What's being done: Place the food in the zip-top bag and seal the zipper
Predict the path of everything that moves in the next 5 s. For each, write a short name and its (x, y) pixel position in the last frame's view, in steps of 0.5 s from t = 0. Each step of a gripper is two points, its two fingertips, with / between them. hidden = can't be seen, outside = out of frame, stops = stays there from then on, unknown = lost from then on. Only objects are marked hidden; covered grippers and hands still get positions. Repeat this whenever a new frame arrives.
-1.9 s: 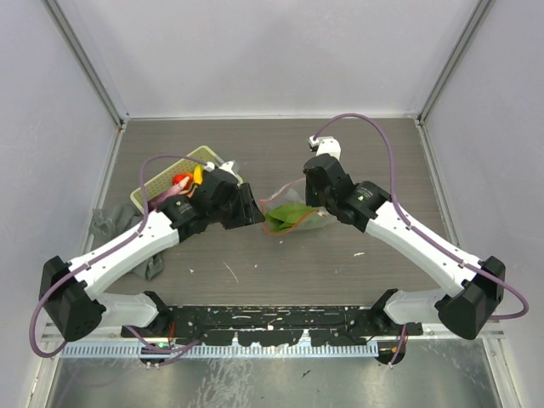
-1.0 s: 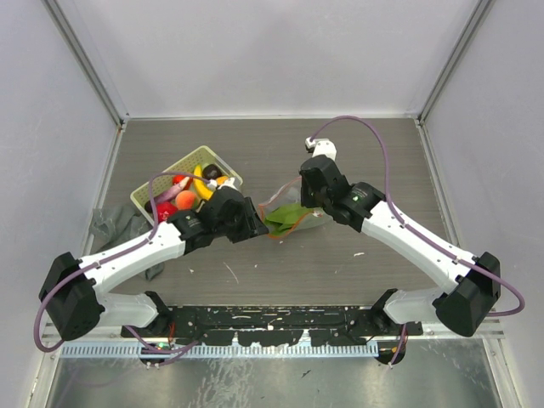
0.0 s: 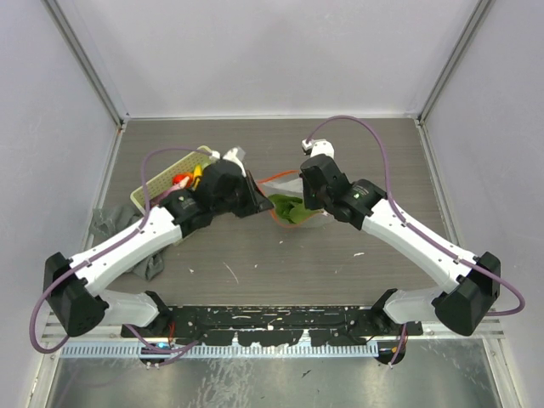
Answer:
clear zip-top bag with orange zipper: (294, 200) (295, 199) (300, 206) (300, 209) (294, 204) (288, 196) (287, 199) (287, 196) (288, 192) (290, 188) (291, 187)
green leafy vegetable: (292, 209) (293, 209) (293, 215) (291, 215) (284, 210) (279, 203) (277, 204) (275, 201) (279, 198) (284, 196) (285, 195)
robot's left gripper: (270, 205)/(271, 204) (271, 205)/(271, 204) (269, 222)/(270, 222) (260, 216)/(260, 215) (259, 213)/(260, 213) (259, 203)/(260, 203) (252, 207)/(253, 207) (239, 202)/(246, 201) (205, 197)/(228, 189) (170, 203)/(196, 189) (164, 186)/(191, 177)
robot's right gripper: (310, 195)/(310, 195) (312, 200)/(312, 200) (311, 194)/(311, 194) (302, 195)/(303, 195) (290, 192)/(295, 190) (292, 179)/(292, 179) (294, 189)/(294, 189) (293, 182)/(293, 182) (296, 175)/(296, 175) (304, 168)/(304, 168) (301, 166)/(301, 166)

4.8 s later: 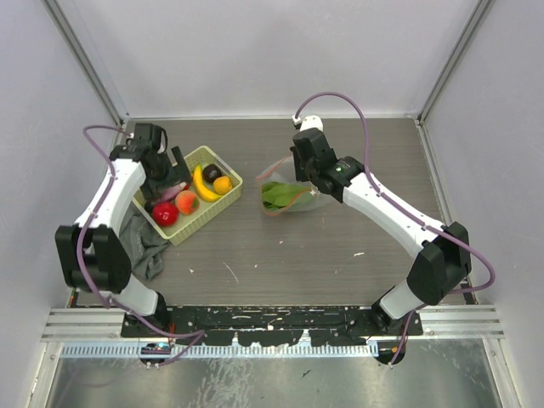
yellow banana: (202, 186) (202, 186) (202, 186) (203, 186) (203, 186) (203, 186) (202, 185) (201, 186) (194, 183) (200, 186) (228, 203)
robot's left gripper: (162, 196)/(190, 183) (165, 183)/(192, 182) (176, 184)/(194, 188) (178, 182)/(193, 187) (180, 189)/(193, 194) (182, 184)/(200, 186) (192, 189)/(208, 186) (198, 194)/(207, 192) (190, 186)/(199, 184) (187, 187)/(197, 186) (219, 203)/(229, 206)
robot's right gripper: (302, 167)/(303, 167) (299, 168)/(299, 168) (297, 170)/(297, 170) (295, 172)/(295, 172) stops

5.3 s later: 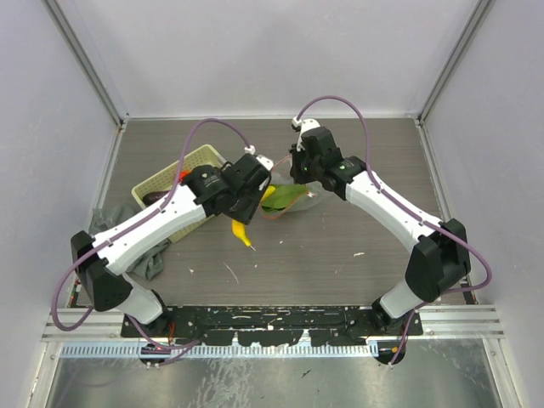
clear zip-top bag with orange zipper: (290, 188) (289, 192) (292, 197) (293, 200) (293, 199) (293, 201) (292, 201) (290, 203) (288, 203) stops
green leafy vegetable: (283, 196) (283, 201) (285, 203) (286, 205) (284, 208) (280, 212) stops
yellow banana: (246, 214) (259, 207) (264, 208) (268, 213) (267, 206) (270, 216) (273, 219) (280, 221) stops
robot's left gripper: (237, 211)/(247, 216) (250, 202)/(260, 206) (259, 214)/(269, 215) (260, 218)/(270, 218) (262, 210)/(273, 210) (259, 208)/(278, 208) (243, 213)/(264, 212) (259, 244)/(277, 241) (269, 241)/(284, 235) (273, 233)/(281, 230) (261, 214)/(271, 210)
robot's right gripper: (293, 173)/(293, 173) (291, 176)/(291, 176) (292, 182)/(292, 182) (289, 183)/(289, 183) (285, 187)/(285, 187) (284, 187)/(284, 187) stops

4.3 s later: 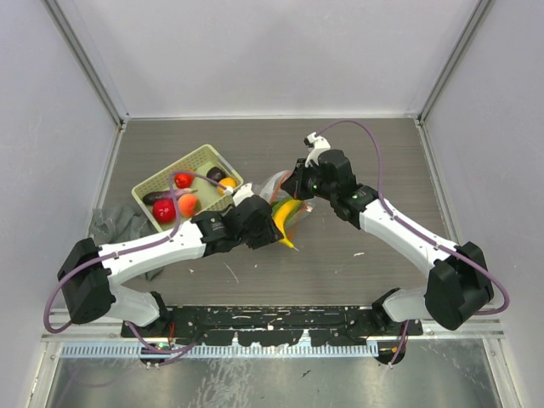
clear zip-top bag with orange zipper: (287, 203) (286, 204) (285, 204) (283, 205) (284, 205) (284, 206) (280, 203) (276, 204) (279, 207) (288, 208) (292, 208)
green leafy vegetable: (283, 213) (283, 213) (282, 213) (282, 213) (282, 213) (282, 213) (267, 214) (259, 213) (267, 214) (277, 217) (282, 217)
yellow banana: (282, 221) (282, 223) (282, 224) (282, 226) (284, 225) (284, 225) (277, 220) (276, 217) (284, 214) (293, 209) (298, 206)
robot's left gripper: (273, 238)/(281, 235) (264, 217)/(273, 213) (257, 224)/(269, 219) (263, 242)/(272, 238) (270, 242)/(277, 239) (272, 238)/(276, 236) (268, 223)/(268, 222) (256, 200)/(257, 200) (251, 210)/(260, 207) (246, 213)/(257, 210) (250, 231)/(265, 226)
robot's right gripper: (282, 186)/(282, 186) (280, 189)/(280, 189) (280, 189)/(280, 189) (280, 190)/(280, 190) (280, 190)/(280, 190) (280, 190)/(280, 190) (286, 187)/(286, 187) (304, 190)/(304, 190) (297, 190)/(297, 190) (297, 186)/(297, 186) (295, 186)/(295, 186)

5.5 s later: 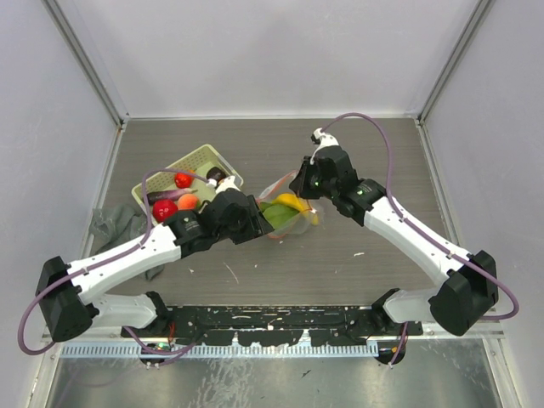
clear zip-top bag with orange zipper: (292, 207) (281, 207) (270, 208) (272, 206) (276, 202) (279, 202) (283, 201) (281, 200) (278, 200) (280, 198) (281, 197)
green leafy vegetable: (279, 215) (263, 215) (247, 216) (255, 208) (266, 199) (270, 198) (273, 197) (273, 196) (270, 193) (273, 191) (275, 191)
yellow banana: (299, 206) (282, 217) (265, 228) (270, 229) (278, 229) (282, 228) (286, 227) (286, 228) (283, 232) (287, 232) (289, 231)
robot's left gripper: (258, 232)/(271, 227) (270, 233)/(272, 232) (258, 203)/(259, 203) (256, 210)/(258, 210) (260, 193)/(261, 193) (262, 191)/(263, 191) (268, 191)/(269, 191) (267, 194)/(268, 194) (253, 184)/(257, 184) (240, 179)/(255, 176) (189, 175)/(214, 164)
robot's right gripper: (291, 186)/(291, 186) (292, 186)/(292, 186) (295, 192)/(302, 190) (292, 182)/(292, 182) (301, 181)/(301, 181) (309, 176)/(309, 176) (306, 176)/(306, 176) (299, 179)/(299, 179) (301, 178)/(301, 178) stops

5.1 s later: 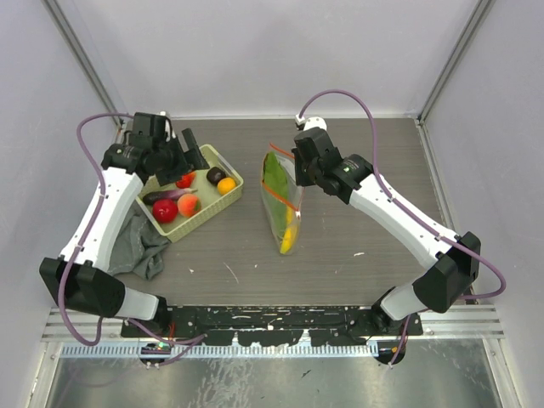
yellow banana: (289, 231) (292, 231) (292, 231) (292, 231) (292, 231) (292, 231) (292, 231) (292, 231) (294, 230) (300, 226) (300, 223)
orange-pink peach: (189, 205) (189, 205) (189, 205) (189, 205) (190, 204) (192, 200) (203, 186) (237, 162) (263, 158) (273, 167) (273, 195)
robot's left gripper: (183, 178)/(208, 166) (176, 190)/(200, 177) (168, 193)/(190, 178) (176, 207)/(201, 194) (182, 211)/(202, 201) (183, 205)/(199, 195) (197, 189)/(216, 182) (225, 170)/(243, 167) (259, 164)/(277, 163) (262, 176)/(280, 174) (257, 190)/(281, 187)
robot's right gripper: (301, 174)/(301, 174) (297, 173)/(297, 173) (296, 176)/(296, 176) (293, 177)/(293, 177) (292, 177)/(292, 177) (293, 178)/(293, 178) (293, 178)/(293, 178) (292, 178)/(292, 178) (289, 178)/(289, 178) stops

